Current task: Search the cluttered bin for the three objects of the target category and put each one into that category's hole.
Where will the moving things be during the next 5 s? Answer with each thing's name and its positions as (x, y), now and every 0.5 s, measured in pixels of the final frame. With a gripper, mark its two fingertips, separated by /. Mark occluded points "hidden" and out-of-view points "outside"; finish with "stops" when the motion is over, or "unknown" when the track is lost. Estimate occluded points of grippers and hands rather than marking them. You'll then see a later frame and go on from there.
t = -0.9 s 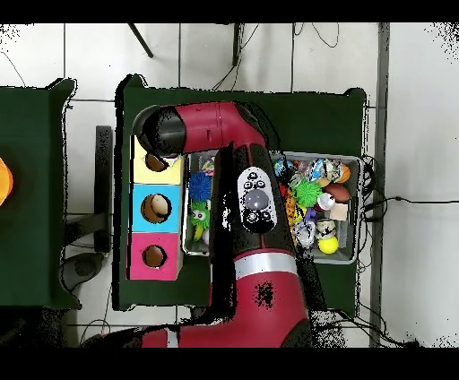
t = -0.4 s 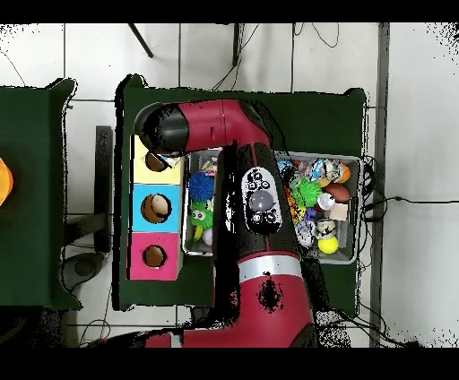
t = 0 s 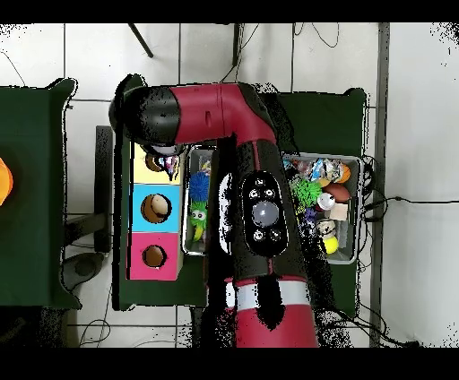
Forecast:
crumpled multicoloured paper ball: (167, 163) (158, 161) (153, 158) (155, 160) (157, 164) (158, 167) (160, 168) (162, 166) (161, 165) hidden hidden
gripper: (185, 127)/(185, 127) (173, 118)/(173, 118) (164, 111)/(164, 111) (163, 114)/(163, 114) (163, 125)/(163, 125) (164, 130)/(164, 130) (170, 134)/(170, 134) (175, 140)/(175, 140) (175, 137)/(175, 137) (169, 141)/(169, 141) (160, 154)/(160, 154)

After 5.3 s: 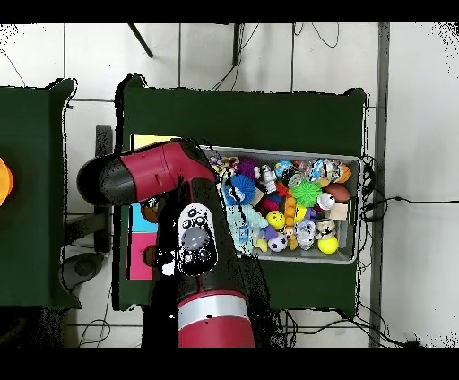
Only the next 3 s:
crumpled multicoloured paper ball: hidden (138, 163) (138, 157) (144, 151) stops
gripper: (159, 160)/(159, 160) (163, 163)/(163, 163) (165, 159)/(165, 159) (168, 155)/(168, 155) (169, 146)/(169, 146) stops

